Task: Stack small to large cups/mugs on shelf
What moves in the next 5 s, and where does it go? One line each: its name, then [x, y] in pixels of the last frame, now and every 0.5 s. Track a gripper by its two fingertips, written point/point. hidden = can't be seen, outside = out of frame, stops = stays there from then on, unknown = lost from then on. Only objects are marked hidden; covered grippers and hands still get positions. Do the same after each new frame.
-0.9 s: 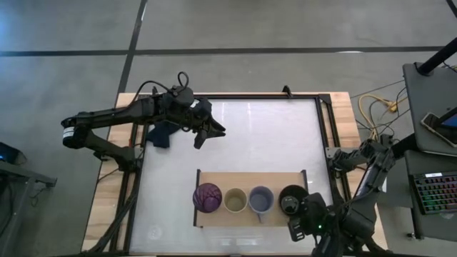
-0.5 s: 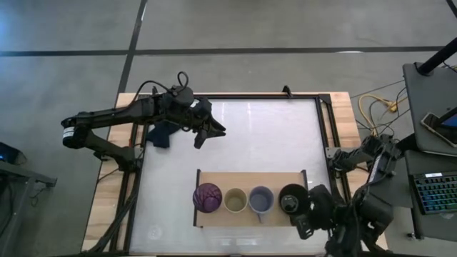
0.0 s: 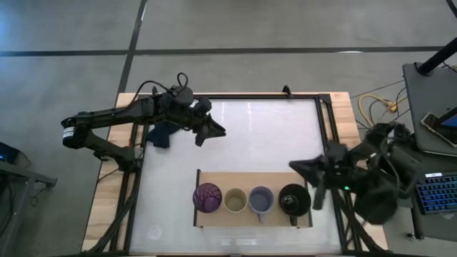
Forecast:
robot's left gripper: [225, 130]/[226, 133] [227, 136]/[227, 139] [216, 141]/[216, 143] [204, 139]/[202, 143] [179, 136]/[177, 139] [169, 143]/[167, 147] [183, 152]/[182, 155] [185, 156]/[185, 159] stops
robot's right gripper: [289, 163]/[289, 163] [238, 143]/[238, 143] [269, 114]/[269, 114] [297, 120]/[297, 120] [310, 120]/[310, 120] [310, 133]/[310, 133] [292, 140]/[292, 140] stops

